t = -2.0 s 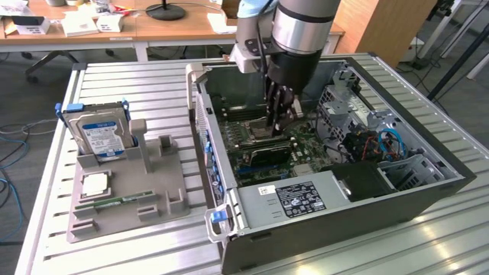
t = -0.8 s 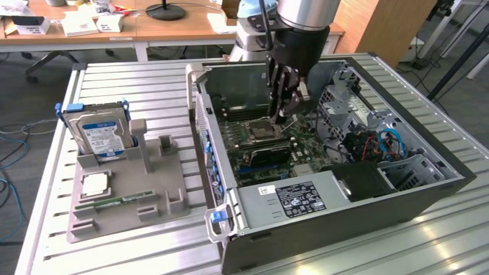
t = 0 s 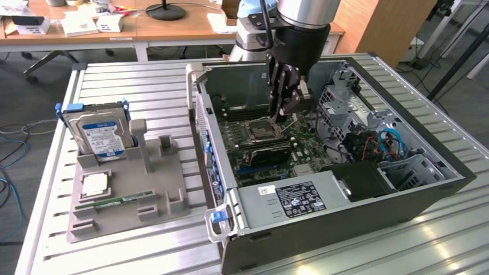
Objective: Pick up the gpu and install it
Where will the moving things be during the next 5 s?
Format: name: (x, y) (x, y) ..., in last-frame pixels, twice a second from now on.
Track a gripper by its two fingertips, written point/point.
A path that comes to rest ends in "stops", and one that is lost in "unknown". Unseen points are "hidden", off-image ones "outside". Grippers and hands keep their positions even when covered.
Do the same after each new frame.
gripper: (273, 114)/(278, 123) (273, 114)/(278, 123) (274, 116)/(277, 121) (276, 119)/(276, 119) (276, 119)/(276, 119) (275, 121)/(275, 122) (274, 125)/(274, 125) (273, 128)/(273, 128) (272, 131)/(272, 131) (271, 134)/(271, 134) (271, 136)/(271, 137)

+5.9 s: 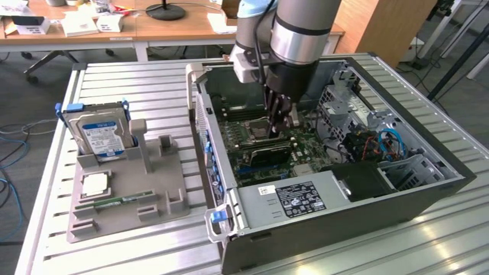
gripper: (271, 137)/(271, 137) (271, 138)/(271, 138) (271, 140)/(271, 140) (270, 143)/(270, 143) (269, 144)/(269, 144) (269, 143)/(269, 143) (267, 142)/(267, 142) (266, 143)/(266, 143) stops

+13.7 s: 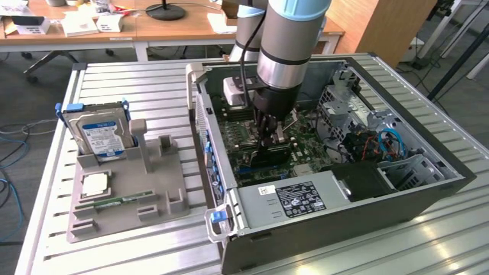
gripper: (261, 150)/(261, 150) (261, 150)/(261, 150) (261, 148)/(261, 148) (261, 148)/(261, 148) (262, 146)/(262, 146) (263, 143)/(263, 143) (264, 140)/(264, 140) (265, 136)/(265, 136) (266, 132)/(266, 132) (267, 128)/(267, 128) (268, 125)/(268, 125)

